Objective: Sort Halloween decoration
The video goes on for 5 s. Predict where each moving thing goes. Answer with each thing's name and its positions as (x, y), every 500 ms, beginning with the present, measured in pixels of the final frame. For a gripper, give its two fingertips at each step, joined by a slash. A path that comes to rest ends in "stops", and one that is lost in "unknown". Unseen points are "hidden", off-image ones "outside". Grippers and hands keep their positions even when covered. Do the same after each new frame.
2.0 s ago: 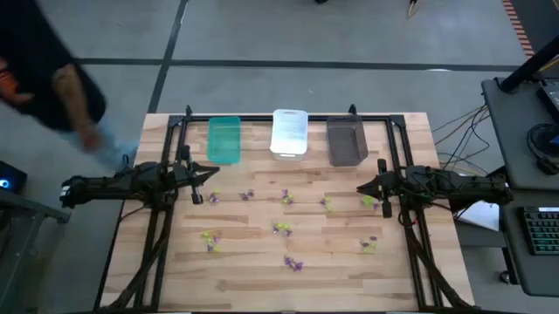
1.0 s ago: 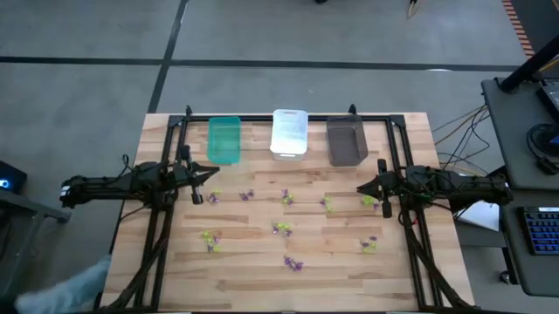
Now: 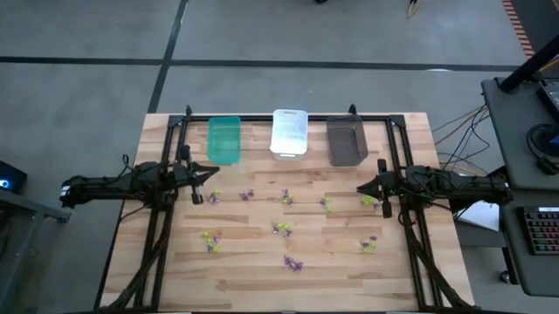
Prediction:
robot's left gripper: (220, 170)/(220, 170) (220, 170)/(220, 170) (220, 170)/(220, 170) (220, 170)/(220, 170) (220, 170)/(220, 170) (217, 163)/(217, 163) (219, 163)/(219, 163) (233, 168)/(233, 168) (239, 169)/(239, 169) (245, 173)/(245, 173) (245, 173)/(245, 173)
robot's right gripper: (356, 193)/(356, 192) (356, 193)/(356, 192) (356, 193)/(356, 192) (356, 193)/(356, 192) (355, 189)/(355, 188) (354, 189)/(354, 188) (348, 176)/(348, 176) (339, 185)/(339, 184) (332, 184)/(332, 183) (325, 182)/(326, 181) (322, 184)/(322, 183)

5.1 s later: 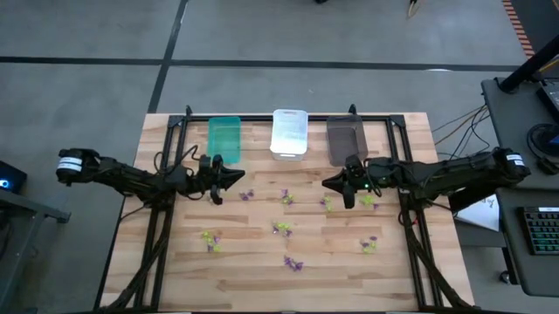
robot's right gripper: (321, 184)/(321, 183) (319, 182)/(320, 182) (318, 204)/(318, 203) (318, 207)/(318, 206) (319, 200)/(319, 200) (317, 203)/(317, 197) (320, 204)/(321, 198) (321, 206)/(322, 202) (321, 203)/(321, 203) (318, 204)/(318, 204) (303, 193)/(303, 193)

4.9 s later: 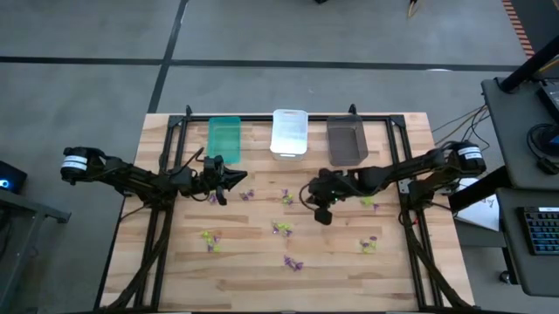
robot's left gripper: (248, 174)/(248, 174) (248, 174)/(248, 174) (248, 174)/(248, 174) (248, 174)/(248, 174) (247, 172)/(247, 172) (247, 172)/(247, 172) (248, 176)/(248, 176) (247, 185)/(247, 185) (259, 197)/(259, 197) (218, 190)/(218, 190) (215, 192)/(215, 192)
robot's right gripper: (306, 199)/(306, 199) (306, 161)/(306, 161) (343, 133)/(343, 133) (345, 130)/(345, 130) (339, 132)/(341, 130) (328, 137)/(332, 133) (320, 173)/(321, 169) (320, 211)/(320, 206) (317, 211)/(317, 205) stops

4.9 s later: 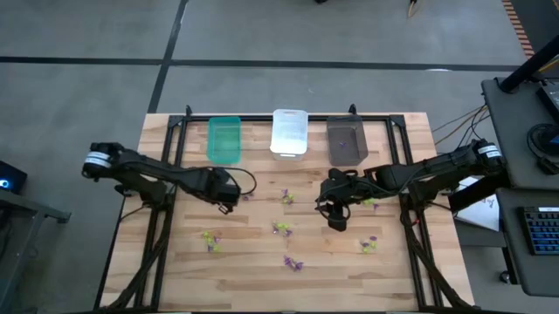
robot's left gripper: (214, 192)/(214, 192) (216, 189)/(218, 191) (218, 187)/(222, 191) (216, 189)/(220, 192) (218, 190)/(219, 190) (226, 191)/(226, 191) (238, 193)/(238, 193) (255, 184)/(255, 184) (249, 161)/(249, 161) (225, 135)/(225, 135) (222, 137)/(222, 137)

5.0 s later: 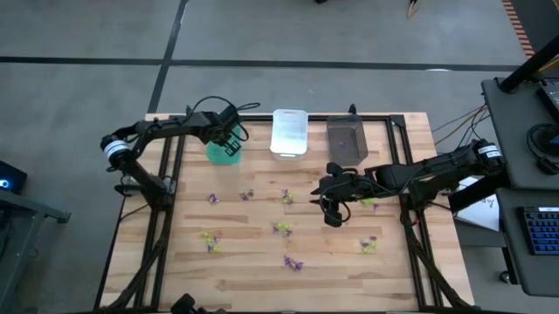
robot's left gripper: (222, 137)/(222, 137) (222, 138)/(222, 138) (221, 137)/(223, 139) (224, 131)/(227, 134) (244, 144)/(246, 148) (253, 171)/(254, 176) (259, 176)/(260, 181) (261, 179)/(262, 183) (263, 186)/(264, 191) stops
robot's right gripper: (311, 201)/(311, 195) (310, 201)/(311, 195) (310, 197)/(310, 191) (307, 190)/(308, 184) (304, 188)/(305, 182) (302, 187)/(304, 181) (301, 191)/(302, 185) (296, 200)/(297, 194) (288, 200)/(288, 194) (283, 192)/(284, 187) (285, 190)/(286, 185)

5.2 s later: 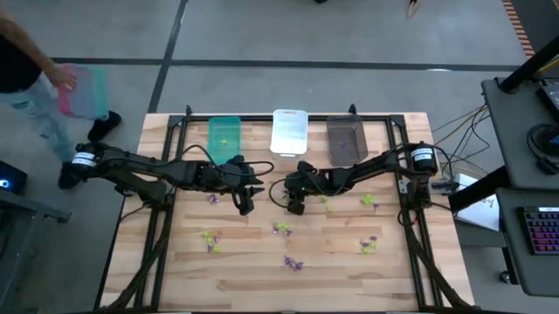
robot's right gripper: (285, 191)/(286, 186) (284, 190)/(286, 185) (282, 190)/(284, 185) (283, 190)/(284, 185) (283, 191)/(284, 186) (284, 191)/(285, 186) (283, 190)/(284, 185) (283, 190)/(284, 185) (284, 188)/(284, 188) (282, 185)/(282, 185) (290, 169)/(290, 169)

